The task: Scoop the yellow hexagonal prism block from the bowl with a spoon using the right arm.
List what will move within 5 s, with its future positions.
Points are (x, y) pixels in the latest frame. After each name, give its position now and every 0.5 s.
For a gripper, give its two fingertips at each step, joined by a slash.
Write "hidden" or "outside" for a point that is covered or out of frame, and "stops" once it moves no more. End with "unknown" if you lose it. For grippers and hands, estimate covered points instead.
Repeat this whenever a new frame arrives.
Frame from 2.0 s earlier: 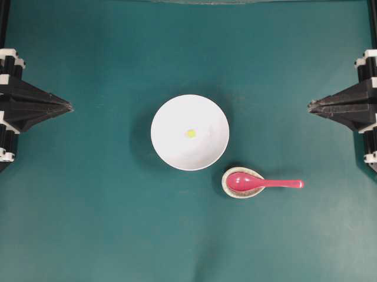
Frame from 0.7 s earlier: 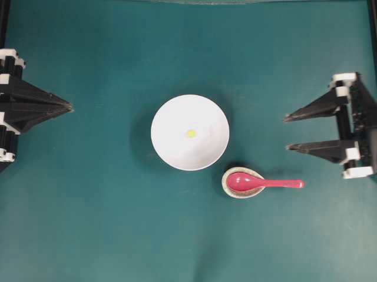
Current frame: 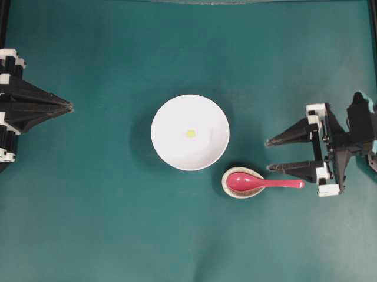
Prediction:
red spoon: (263, 183) (263, 183) (263, 183) (263, 183) (263, 183) (263, 183) (263, 183) (263, 183) (262, 183) (262, 179) (257, 160)
right gripper: (266, 143)/(267, 168) (267, 162)/(269, 185) (268, 171)/(269, 193) (268, 171)/(268, 193) (269, 172)/(269, 193) (270, 174)/(270, 193) (269, 176)/(270, 190) (269, 176)/(269, 190) (268, 178)/(268, 188) (268, 174)/(269, 184) (265, 154)/(265, 165)

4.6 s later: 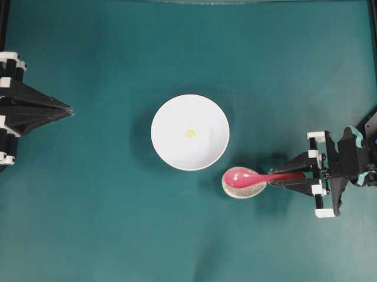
red spoon: (262, 178) (256, 155) (248, 133) (235, 123) (221, 129) (218, 129) (219, 127) (218, 128) (208, 128) stops
yellow hexagonal block: (191, 133) (191, 133) (191, 133) (191, 133) (191, 133) (191, 133) (191, 133) (191, 133) (183, 136) stops
left gripper: (74, 110)/(74, 113) (75, 99)/(75, 102) (75, 90)/(75, 93) stops
right gripper: (269, 173)/(269, 183) (264, 148)/(264, 160) (258, 126)/(258, 138) (247, 115)/(247, 126) (234, 120)/(234, 130) (228, 120)/(229, 128) (228, 119)/(228, 126) (226, 121)/(227, 128) (217, 121)/(217, 129) stops

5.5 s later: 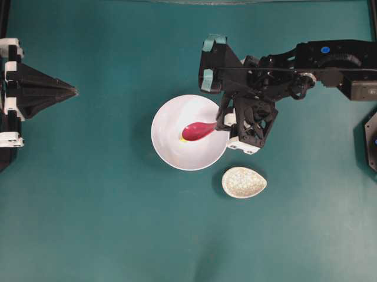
red spoon: (206, 129) (209, 138) (203, 137) (196, 134) (191, 132) (186, 130) (185, 129) (189, 121) (197, 113) (201, 110) (201, 110)
yellow hexagonal block: (184, 137) (185, 137) (179, 135) (176, 133) (177, 132) (177, 130) (170, 130) (171, 122) (178, 114) (180, 111) (180, 111)
right gripper: (216, 121)/(216, 129) (218, 131)/(218, 139) (212, 131)/(212, 138) (206, 129)/(206, 137) (203, 127)/(202, 135) (200, 125)/(199, 133) (198, 124)/(198, 132) (203, 115)/(202, 123) (213, 104)/(213, 115) (217, 100)/(217, 112) (217, 100)/(217, 112)

